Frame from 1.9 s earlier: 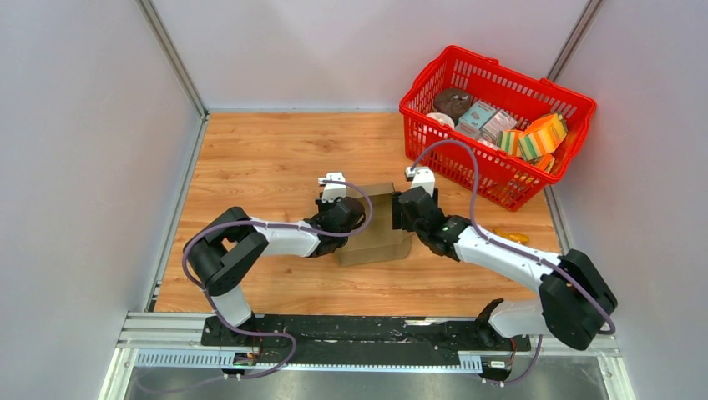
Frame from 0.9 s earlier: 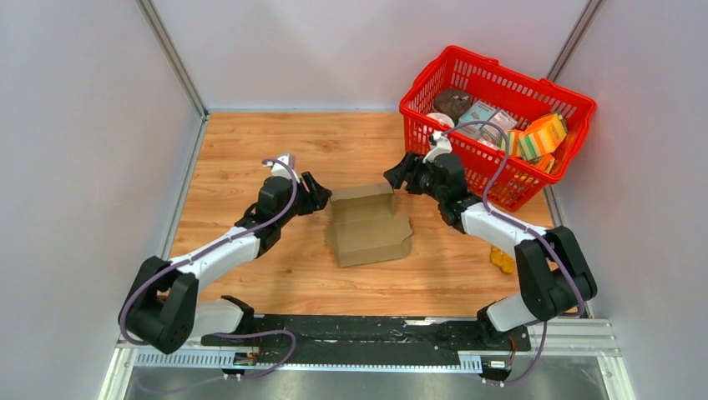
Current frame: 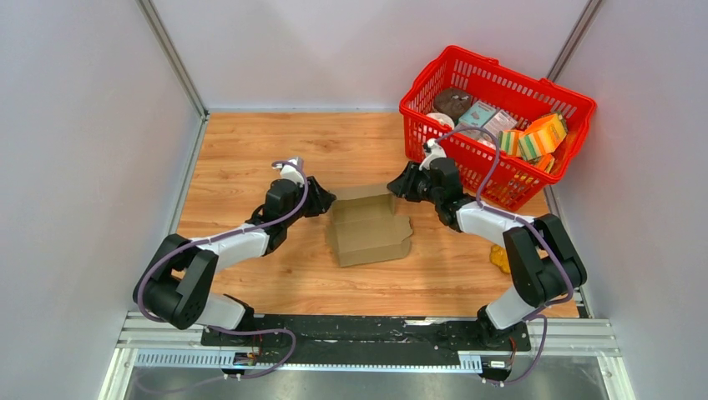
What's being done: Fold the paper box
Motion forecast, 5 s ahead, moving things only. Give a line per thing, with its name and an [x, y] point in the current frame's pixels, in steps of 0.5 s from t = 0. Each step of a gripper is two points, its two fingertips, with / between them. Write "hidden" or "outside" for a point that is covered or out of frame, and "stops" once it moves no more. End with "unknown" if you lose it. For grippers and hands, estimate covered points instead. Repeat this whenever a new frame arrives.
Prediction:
brown cardboard box: [368, 225] [368, 225] [368, 225] [368, 225] [368, 225] [368, 225] [366, 224] [342, 212] [315, 211] [314, 227] [316, 225]
robot's left gripper: [326, 197]/[334, 196] [329, 197]/[332, 197] [321, 201]/[329, 200] [338, 237]/[348, 244] [380, 257]/[384, 270] [380, 255]/[380, 268] [376, 250]/[376, 250] [359, 225]/[359, 225] [321, 193]/[321, 193] [309, 207]/[309, 207] [301, 194]/[301, 194]
robot's right gripper: [389, 184]/[396, 186] [392, 187]/[395, 188] [390, 189]/[400, 191] [418, 178]/[438, 184] [463, 183]/[485, 197] [469, 186]/[491, 200] [470, 186]/[491, 201] [465, 186]/[487, 201] [415, 179]/[439, 184] [353, 216]/[373, 199] [346, 224]/[364, 202]

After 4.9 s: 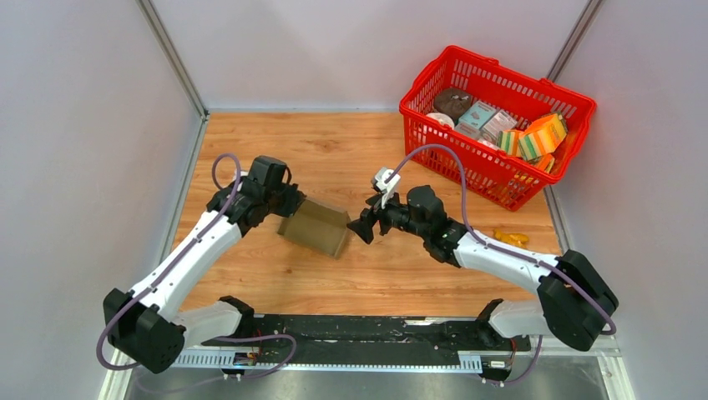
brown cardboard box: [315, 227] [317, 216] [317, 214] [318, 209] [319, 207] [321, 205] [323, 204] [325, 205] [329, 205] [334, 203] [337, 199]
robot's left gripper: [303, 195]/[303, 195] [300, 194]/[300, 194] [277, 204]/[283, 197] [261, 221]/[278, 215] [265, 194]/[284, 188] [277, 189]/[293, 187] [289, 188]/[295, 188] [283, 191]/[290, 191] [277, 194]/[291, 193] [291, 188]/[299, 189] [303, 190]/[303, 190]
robot's right gripper: [347, 224]/[365, 202] [337, 219]/[356, 201] [346, 209]/[369, 193] [337, 182]/[362, 168] [328, 187]/[350, 170] [332, 189]/[352, 172] [341, 187]/[359, 176] [354, 188]/[360, 184] [363, 184]/[363, 184] [367, 183]/[367, 183] [367, 184]/[369, 183]

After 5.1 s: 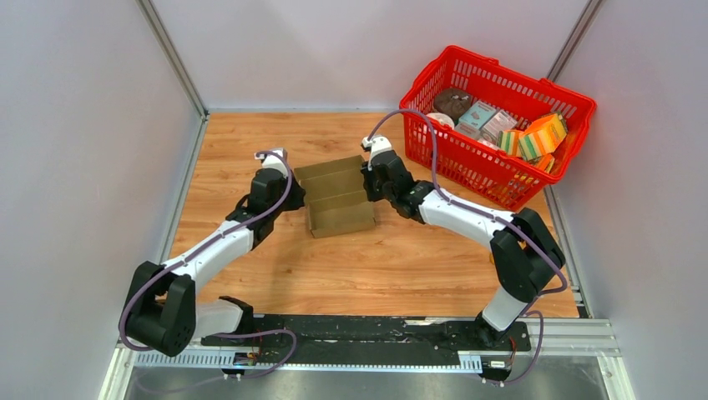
brown cardboard box: [337, 198] [343, 202] [341, 211] [342, 218] [343, 223] [344, 225] [344, 226] [342, 228] stops
robot's left gripper: [304, 191]/[304, 191] [312, 194]/[312, 194] [312, 199]/[312, 199] [312, 207]/[312, 207] [313, 209]/[313, 209] [314, 211]/[314, 211] [314, 211]/[314, 211] [313, 213]/[313, 213] [307, 216]/[316, 215] [295, 239]/[307, 240] [310, 205]/[320, 206]
robot's right gripper: [365, 185]/[367, 185] [372, 191]/[372, 191] [373, 203]/[373, 203] [373, 206]/[373, 206] [372, 215]/[381, 214] [387, 213]/[414, 214] [372, 194]/[394, 204] [360, 206]/[374, 218] [364, 215]/[377, 225] [365, 219]/[380, 225] [362, 226]/[382, 225]

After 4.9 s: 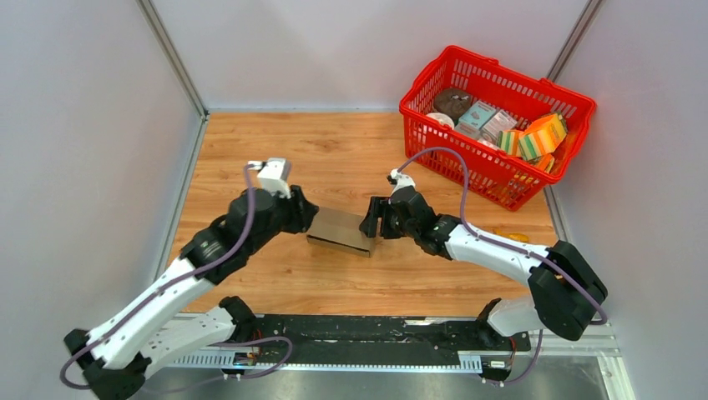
robot's left gripper: [306, 204]/[317, 206] [320, 225]/[326, 225] [317, 236]/[322, 236] [318, 227]/[326, 227] [318, 233]/[324, 232] [301, 215]/[318, 214] [291, 219]/[307, 214] [305, 225]/[319, 220] [310, 233]/[323, 226] [316, 236]/[326, 228] [312, 238]/[324, 231]
robot's right gripper: [362, 226]/[381, 225] [370, 237]/[390, 235] [360, 236]/[378, 234] [347, 240]/[349, 241] [350, 239]/[353, 239] [364, 233]/[377, 235] [370, 236]/[376, 239] [374, 235]/[378, 238] [377, 234]/[380, 237] stops

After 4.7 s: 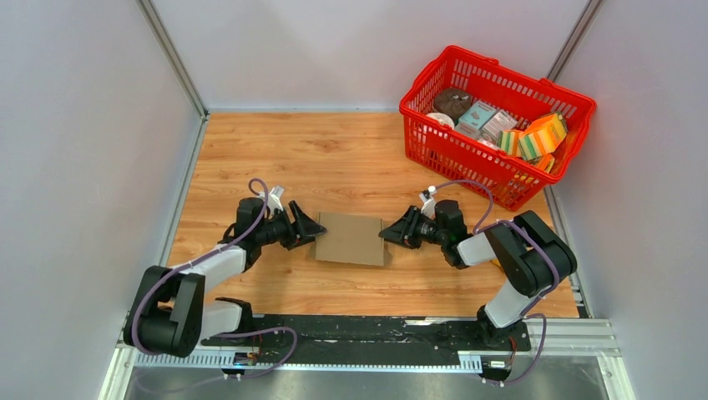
brown cardboard box: [350, 239] [351, 239] [352, 239] [352, 238] [352, 239] [353, 245] [355, 244] [363, 244] hidden [372, 249] [370, 248]
robot's left gripper: [315, 237]/[326, 230] [312, 240]/[324, 233] [322, 238]/[331, 229] [325, 237]/[331, 230] [325, 240]/[330, 231] [325, 247]/[329, 237] [324, 247]/[328, 238] [305, 241]/[316, 232] [277, 245]/[291, 240] [306, 250]/[313, 250] [311, 233]/[322, 235]
robot's right gripper: [380, 233]/[383, 235] [381, 232]/[384, 235] [382, 232]/[385, 235] [379, 234]/[388, 240] [347, 253]/[372, 232] [344, 260]/[358, 235] [348, 251]/[358, 237] [356, 252]/[365, 238] [362, 257]/[371, 240] [361, 256]/[373, 238] [360, 257]/[377, 234]

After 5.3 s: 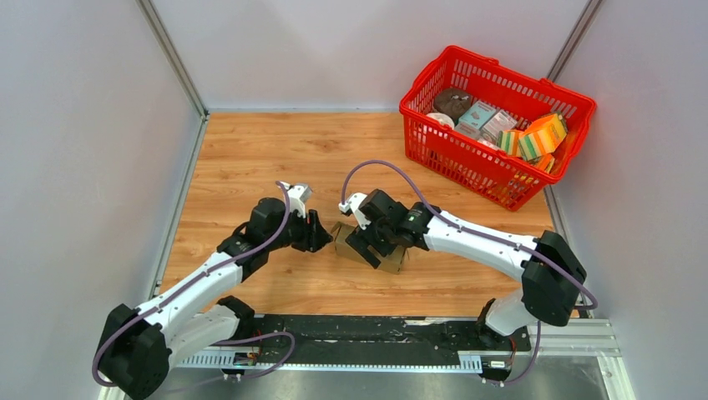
brown cardboard box: [370, 248] [370, 248] [370, 248] [370, 248] [370, 250] [370, 252] [370, 258] stops
robot's left gripper: [321, 234]/[332, 237] [328, 227]/[338, 231] [334, 227]/[337, 228] [338, 231]/[338, 231] [338, 234]/[338, 234] [336, 238]/[336, 238] [335, 242]/[335, 242] [334, 243]/[334, 243] stops
robot's right gripper: [368, 259]/[385, 236] [368, 258]/[385, 236] [366, 257]/[383, 236] [366, 258]/[383, 236] [366, 257]/[383, 237] [365, 257]/[382, 236] [366, 257]/[390, 240] [398, 259]/[421, 252] [405, 257]/[410, 256] [407, 256]/[407, 256] [404, 261]/[405, 261]

